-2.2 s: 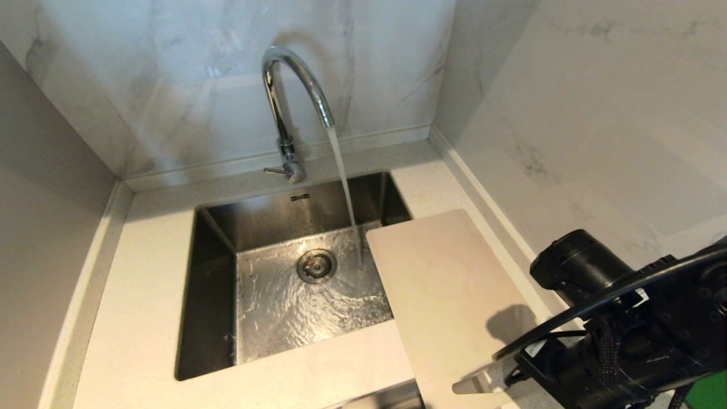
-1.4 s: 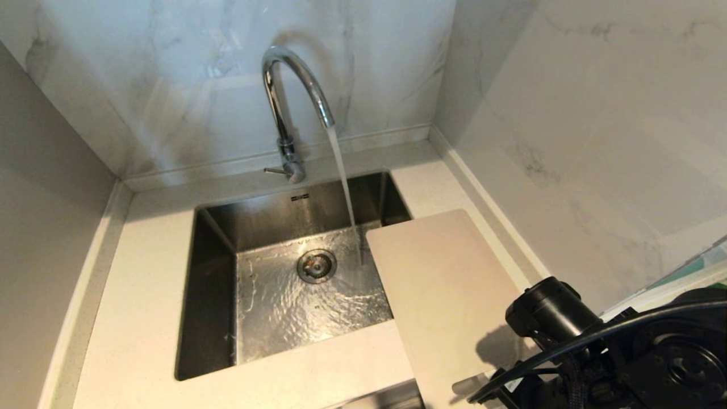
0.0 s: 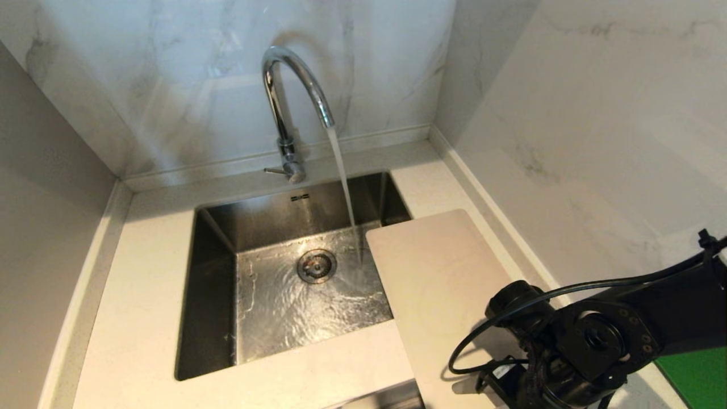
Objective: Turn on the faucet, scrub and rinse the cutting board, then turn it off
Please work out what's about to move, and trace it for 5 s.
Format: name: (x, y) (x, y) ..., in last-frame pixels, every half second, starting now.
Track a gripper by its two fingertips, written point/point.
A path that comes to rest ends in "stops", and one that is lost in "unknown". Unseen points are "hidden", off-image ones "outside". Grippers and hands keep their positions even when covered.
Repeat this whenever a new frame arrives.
white cutting board: (453, 306) (454, 308) (454, 310) (454, 310) (452, 309) (450, 310) (437, 311) (429, 310) stops
robot's right gripper: (484, 394)/outside (482, 394)/outside (479, 398)/outside (475, 403)/outside (471, 404)/outside (473, 407)/outside outside (476, 406)/outside (476, 401)/outside (473, 400)/outside (469, 402)/outside

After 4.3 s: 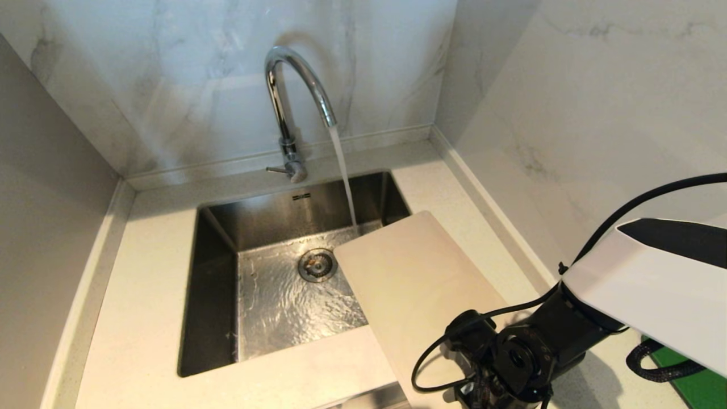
robot's right gripper: (474, 400)/outside (470, 403)/outside (468, 403)/outside (464, 400)/outside (460, 395)/outside (453, 387)/outside (441, 389)/outside (439, 390)/outside (445, 389)/outside (453, 388)/outside (455, 390)/outside

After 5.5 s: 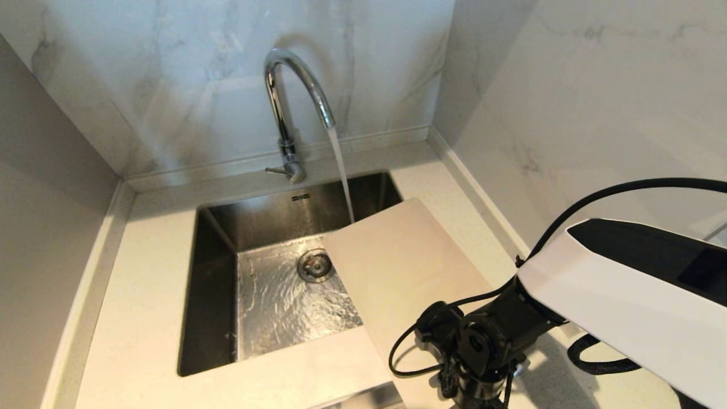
white cutting board: (419, 298) (416, 301) (413, 304) (413, 304) (415, 303) (418, 301) (418, 303) (419, 306) (420, 317) (411, 320) (409, 319)
robot's right gripper: (456, 390)/outside (458, 394)/outside (458, 393)/outside (459, 389)/outside (460, 377)/outside (461, 369)/outside (465, 375)/outside (471, 375)/outside (507, 401)/(517, 408) (501, 394)/(510, 401) (495, 396)/(503, 403)

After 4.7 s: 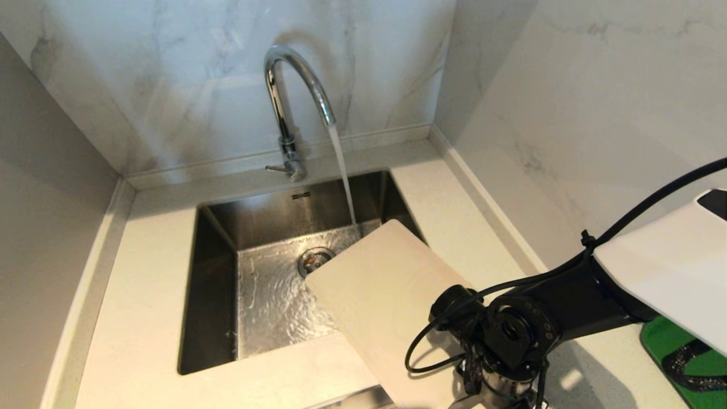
white cutting board: (409, 319) (409, 319) (408, 319) (408, 319) (404, 316) (403, 316) (404, 320) (402, 316) (400, 311) stops
robot's right gripper: (496, 395)/(504, 402) (495, 396)/(503, 403) (491, 396)/(499, 404) (482, 393)/outside (470, 386)/outside (463, 395)/outside outside (467, 406)/outside (453, 381)/outside (452, 377)/outside (447, 370)/outside

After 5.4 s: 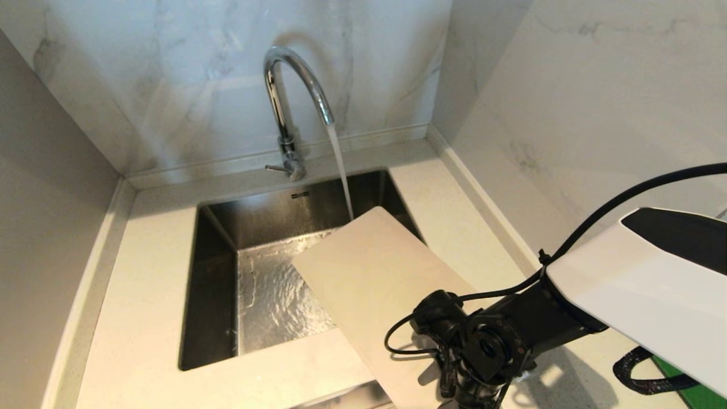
white cutting board: (398, 308) (398, 308) (399, 308) (400, 311) (401, 313) (401, 314) (401, 314) (401, 314) (408, 320) (411, 322) (414, 339)
robot's right gripper: (445, 362)/outside (441, 369)/outside (448, 380)/outside (453, 388)/outside (454, 394)/outside (453, 397)/outside (455, 394)/outside (457, 395)/outside outside outside outside

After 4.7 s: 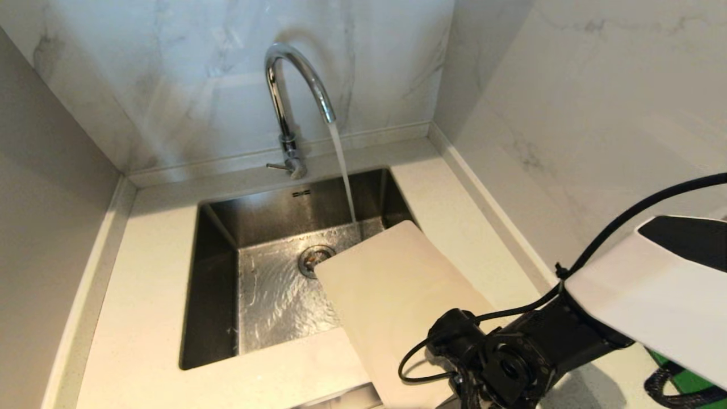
white cutting board: (412, 323) (416, 354) (428, 356) (453, 334) (469, 308) (477, 282) (484, 260) (474, 279) (466, 301) (461, 294) (464, 267)
robot's right gripper: outside outside outside (550, 370)/(562, 378) (542, 325)/(551, 333) (546, 279)/(552, 287) (543, 266)/(546, 273) (534, 262)/(537, 268) (529, 286)/(534, 290) (527, 271)/(533, 274) (521, 230)/(527, 232)

